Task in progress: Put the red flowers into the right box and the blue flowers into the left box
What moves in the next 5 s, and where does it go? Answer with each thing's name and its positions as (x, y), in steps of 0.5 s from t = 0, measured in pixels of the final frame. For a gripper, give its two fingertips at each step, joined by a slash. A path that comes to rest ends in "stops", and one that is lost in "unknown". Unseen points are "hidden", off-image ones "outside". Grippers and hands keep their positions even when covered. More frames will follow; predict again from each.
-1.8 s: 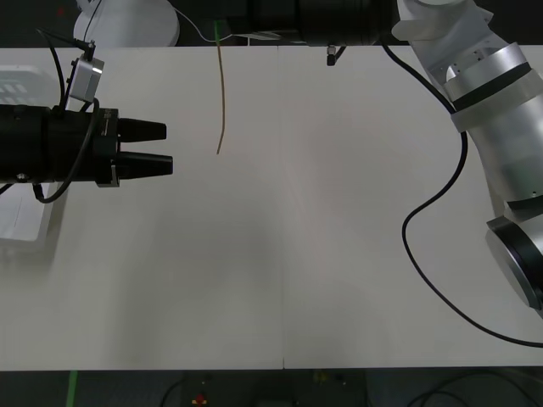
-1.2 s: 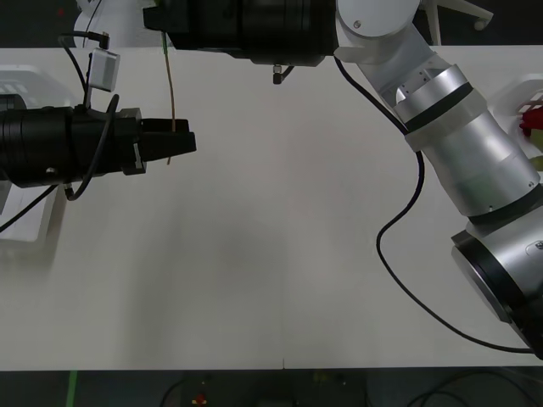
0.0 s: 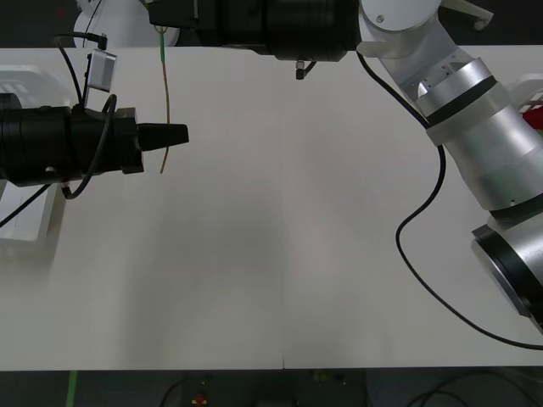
blue hydrangea flower: (162, 49) (44, 62) (7, 92) (2, 151) (6, 132) stops
robot's left gripper: (187, 131)/(187, 131) (31, 144)/(31, 144) outside outside outside outside (7, 133)/outside (47, 178)/(37, 131) (142, 217)/(144, 171) (150, 193)/(148, 144) (149, 192)/(147, 143)
robot's right gripper: (149, 9)/(189, 18) (295, 77)/(313, 54) (382, 156)/(385, 114) (387, 153)/(386, 103) stops

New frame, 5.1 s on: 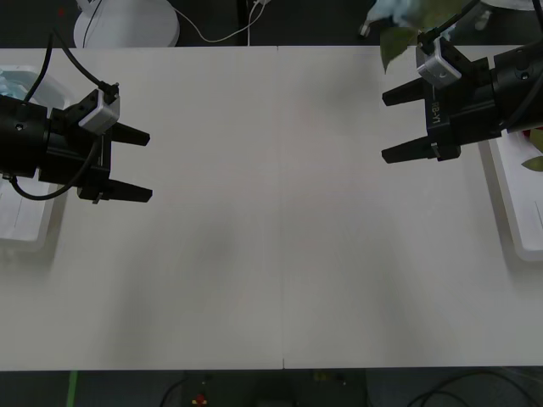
blue hydrangea flower: (416, 34) (379, 165) stops
blue hydrangea flower: hidden hidden hidden hidden (247, 65) (206, 145) stops

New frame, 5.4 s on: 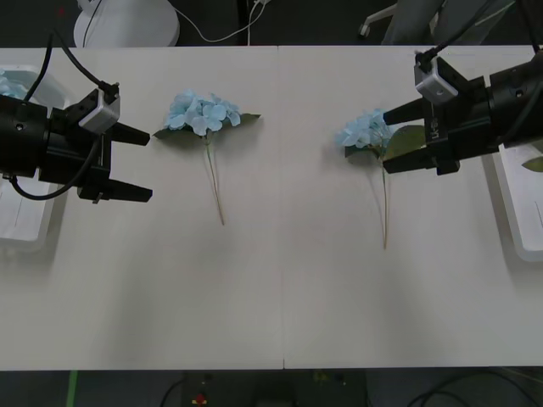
blue hydrangea flower: (379, 165) (379, 165) (379, 165) (379, 165) (379, 165) (378, 165) (369, 165) (360, 136) (336, 83) (306, 47) (265, 36)
blue hydrangea flower: (206, 146) (206, 146) (206, 146) (206, 146) (206, 146) (206, 146) (206, 146) (206, 146) (205, 146) (190, 137) (138, 95)
robot's left gripper: (149, 192)/(147, 143) (147, 196)/(144, 148) (140, 178)/(128, 133) (160, 166)/(128, 154) (176, 152)/(136, 166) (192, 158)/(147, 170) (211, 165)/(167, 172) (219, 177)/(176, 180) (212, 179)/(190, 179) (194, 176)/(193, 176) (121, 130)/(120, 130)
robot's right gripper: (385, 160)/(385, 119) (385, 166)/(400, 148) (379, 169)/(409, 160) (375, 185)/(408, 176) (363, 181)/(395, 175) (371, 177)/(378, 176) (367, 176)/(368, 176) (363, 149)/(364, 149) (328, 99)/(329, 99) (292, 59)/(292, 59) (253, 48)/(253, 48)

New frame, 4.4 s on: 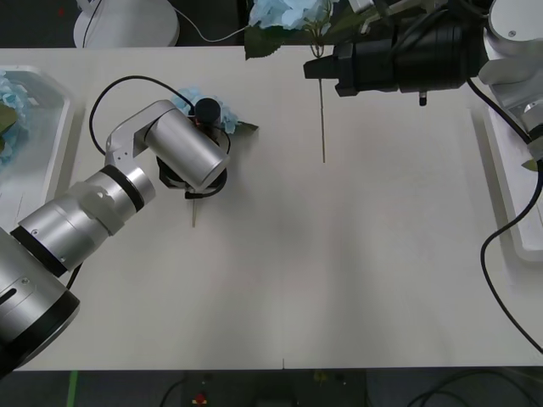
blue hydrangea flower: (314, 49) (273, 38) (258, 37) (250, 38) (246, 38) (242, 39) (238, 40) (236, 41) (235, 41) (231, 40) (228, 39)
blue hydrangea flower: (200, 146) (149, 103) (41, 81) (4, 83) (5, 104) (10, 126) (16, 148) (17, 153) stops
robot's left gripper: (198, 178)/(197, 178) (156, 140)/(156, 140) outside outside outside outside outside outside (79, 138)/(86, 135) (152, 149)/(151, 136) (223, 134)/(214, 124)
robot's right gripper: (304, 67)/(304, 66) (257, 48)/(257, 47) (247, 49)/(248, 49) (235, 49)/(236, 49) (231, 48)/(231, 48) (226, 52)/(226, 52) (224, 52)/(224, 52) (222, 52)/(222, 52) (222, 52)/(222, 52) (216, 52)/(216, 52) (214, 51)/(214, 51)

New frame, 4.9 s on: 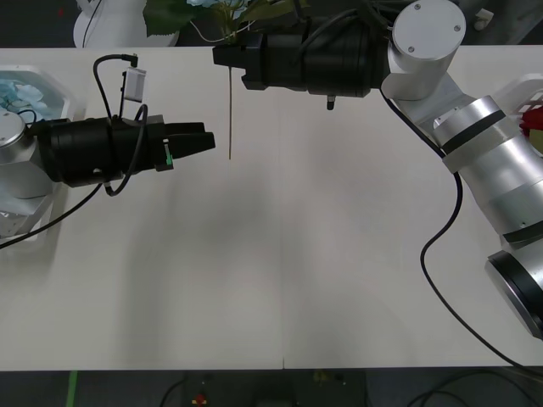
blue hydrangea flower: (228, 39) (227, 39) (227, 38) (205, 34) (157, 33) (23, 53) hidden hidden hidden hidden hidden
red rose: hidden hidden hidden hidden hidden hidden (431, 17) (426, 15) (381, 122) (354, 186) (354, 187)
robot's left gripper: (212, 139)/(204, 128) (247, 126)/(239, 120) (244, 123)/(244, 123) (243, 118)/(243, 118) (183, 123)/(183, 123) (39, 130)/(39, 130) outside outside outside outside outside
robot's right gripper: (214, 51)/(214, 51) (213, 51)/(213, 51) (213, 50)/(214, 50) (203, 53)/(223, 47) (200, 59)/(230, 48) (281, 101)/(297, 75) (364, 143)/(362, 91) (374, 149)/(376, 98) (374, 149)/(376, 98) (374, 149)/(376, 98) (368, 150)/(382, 119)

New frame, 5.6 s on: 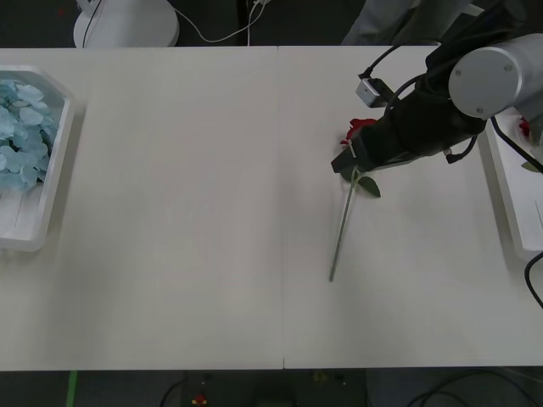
red rose: (354, 187) (354, 187) (354, 187) (354, 187) (353, 187) (357, 185) (364, 181) hidden hidden hidden hidden
robot's left gripper: outside (46, 159)/(23, 105) (81, 176)/(71, 121) (142, 173)/(139, 123) (151, 173)/(147, 123) stops
robot's right gripper: (337, 166)/(375, 160) (341, 174)/(385, 174) (333, 171)/(375, 173) (329, 166)/(370, 169) (341, 170)/(364, 172) (353, 171)/(353, 171) (401, 142)/(401, 142) outside outside outside outside

